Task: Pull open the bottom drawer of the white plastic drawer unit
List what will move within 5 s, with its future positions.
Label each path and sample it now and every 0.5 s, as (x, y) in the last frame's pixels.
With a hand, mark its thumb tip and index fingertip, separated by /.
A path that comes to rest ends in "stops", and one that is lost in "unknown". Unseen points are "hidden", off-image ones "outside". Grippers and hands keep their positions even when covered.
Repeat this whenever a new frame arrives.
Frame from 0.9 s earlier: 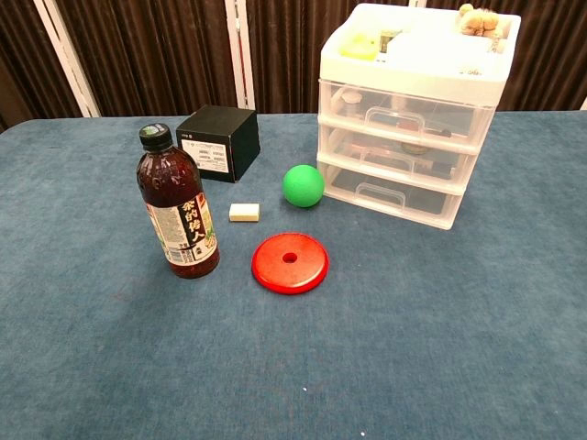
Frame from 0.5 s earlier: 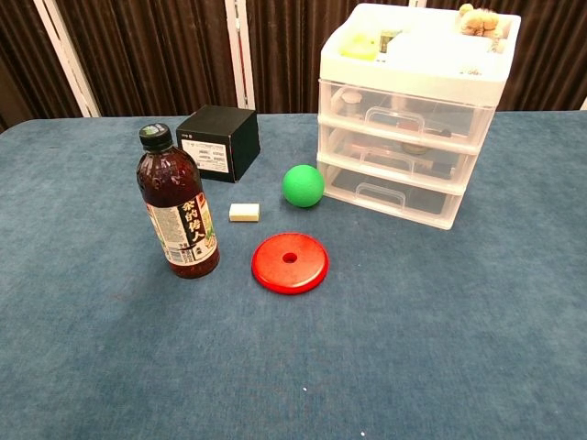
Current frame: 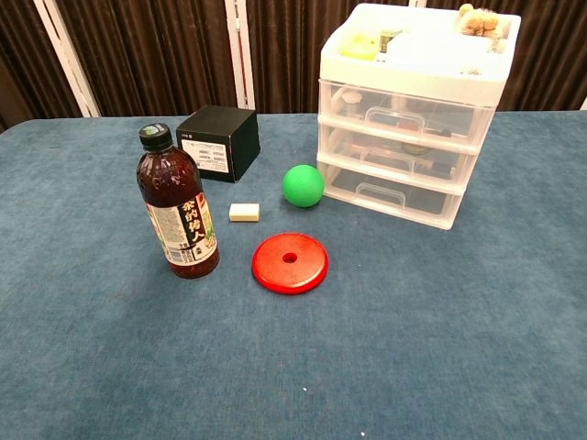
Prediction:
translucent plastic drawer with stationery: (399, 150) (399, 150) (399, 150) (399, 150) (399, 150) (399, 150) (399, 150) (399, 150) (394, 145) (382, 155) (376, 160)
black and white robot hand: outside (548, 159)/(585, 206) (427, 186)/(453, 225) (380, 171)/(392, 195) (369, 166)/(375, 180) (366, 164)/(363, 171) (373, 162)/(367, 166) (377, 160)/(372, 164) (365, 153)/(360, 155) (352, 167)/(345, 168) (342, 181)/(340, 191)

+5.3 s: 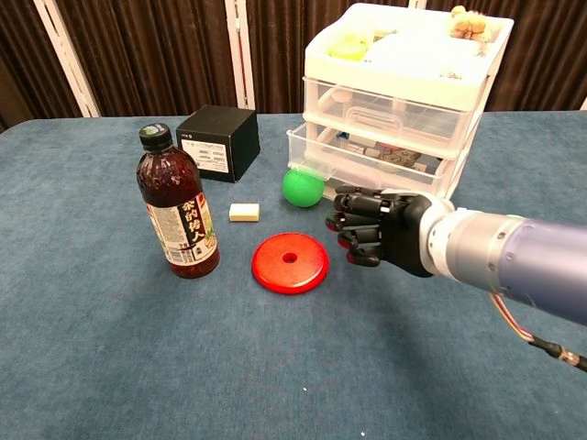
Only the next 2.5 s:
translucent plastic drawer with stationery: (372, 163) (372, 163) (372, 163) (369, 167) (360, 177) (356, 184)
black and white robot hand: (337, 190)/(337, 205) (380, 134)/(392, 179) (397, 149)/(420, 188) (394, 178)/(422, 194) (384, 200)/(416, 211) (393, 178)/(413, 231)

